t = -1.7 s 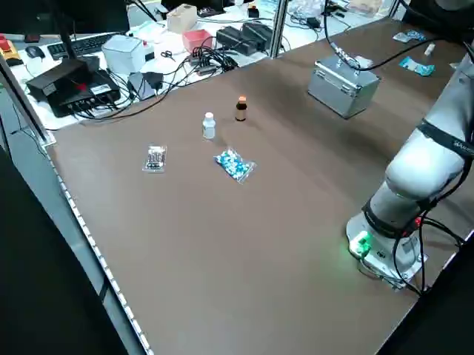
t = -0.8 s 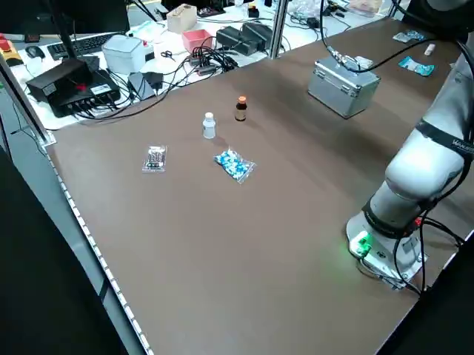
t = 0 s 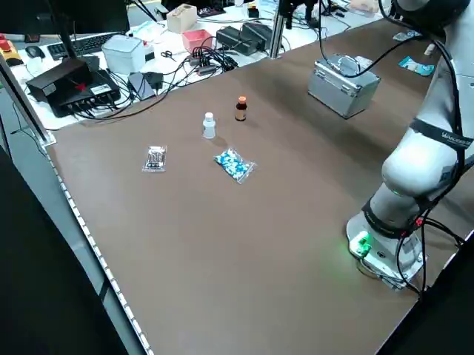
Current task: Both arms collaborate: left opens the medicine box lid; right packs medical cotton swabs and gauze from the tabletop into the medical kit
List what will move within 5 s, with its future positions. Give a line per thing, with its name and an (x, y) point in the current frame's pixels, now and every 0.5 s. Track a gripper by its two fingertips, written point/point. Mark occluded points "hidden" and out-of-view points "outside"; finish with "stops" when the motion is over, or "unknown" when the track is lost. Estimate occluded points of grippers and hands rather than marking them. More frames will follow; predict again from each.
left gripper: (289, 29)/(308, 23) (305, 33)/(322, 24) (323, 48)/(338, 38) (340, 62)/(353, 52) (345, 65)/(355, 57) (349, 69)/(357, 62) (350, 68)/(355, 62) (350, 66)/(353, 63) (349, 64)/(352, 61) (346, 61)/(349, 58) (343, 60)/(345, 57)
right gripper: outside (378, 27)/(391, 30) (368, 38)/(381, 41) (358, 49)/(372, 53) (357, 58)/(371, 62) (356, 67)/(370, 70) stops

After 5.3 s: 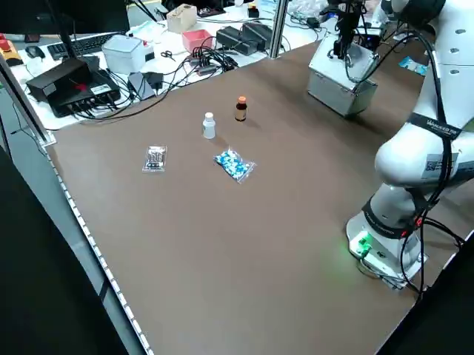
left gripper: (340, 59)/(343, 56) (336, 60)/(340, 57) (326, 59)/(331, 54) (314, 58)/(321, 52) (301, 48)/(312, 41) (286, 31)/(304, 24) outside outside outside outside outside
right gripper: (356, 70)/(369, 73) (356, 70)/(369, 73) (355, 68)/(369, 72) (354, 67)/(368, 71) (353, 61)/(368, 65) (353, 52)/(368, 55) outside outside outside outside outside

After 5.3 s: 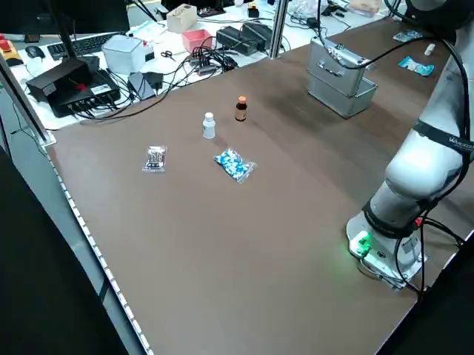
blue cotton swab packet: (416, 67) (416, 67) (416, 67) (416, 67) (416, 67) (416, 66) (405, 54) (395, 42) (382, 35) (357, 58) hidden
right gripper: outside (407, 44)/(417, 49) (410, 55)/(418, 59) (411, 60)/(418, 64) (412, 64)/(418, 67) (413, 64)/(415, 66) (401, 51)/(404, 53) (389, 38)/(392, 39) (376, 30)/(379, 31) (355, 53)/(358, 55) (349, 60)/(358, 64)

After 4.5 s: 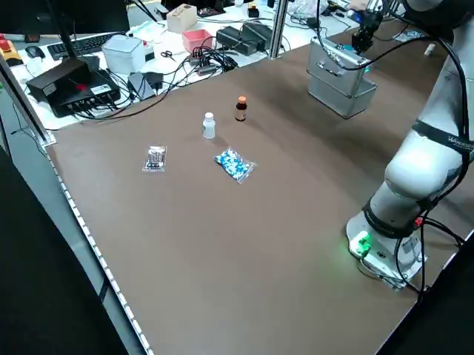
white gauze packet: (363, 63) (363, 63) (363, 63) (363, 63) (363, 63) (363, 63) (363, 63) (363, 63) (361, 64) (358, 64) (359, 53)
right gripper: (355, 53)/(358, 54) (349, 59)/(358, 63) (353, 50)/(364, 51) (358, 45)/(367, 45) (359, 51)/(365, 50) (359, 56)/(364, 54) (359, 61)/(364, 58) (358, 65)/(364, 61) (356, 65)/(361, 62) (355, 64)/(358, 61) (355, 53)/(359, 51)

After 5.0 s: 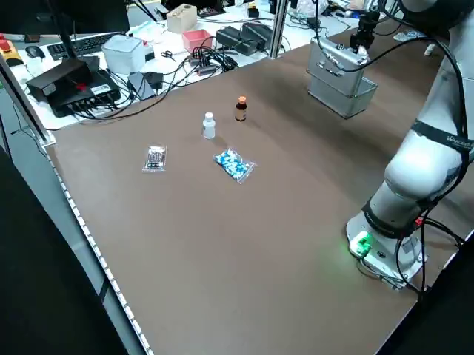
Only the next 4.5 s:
right gripper: (355, 53)/(359, 51) (351, 58)/(357, 58) (348, 64)/(354, 64) outside outside outside outside outside outside outside

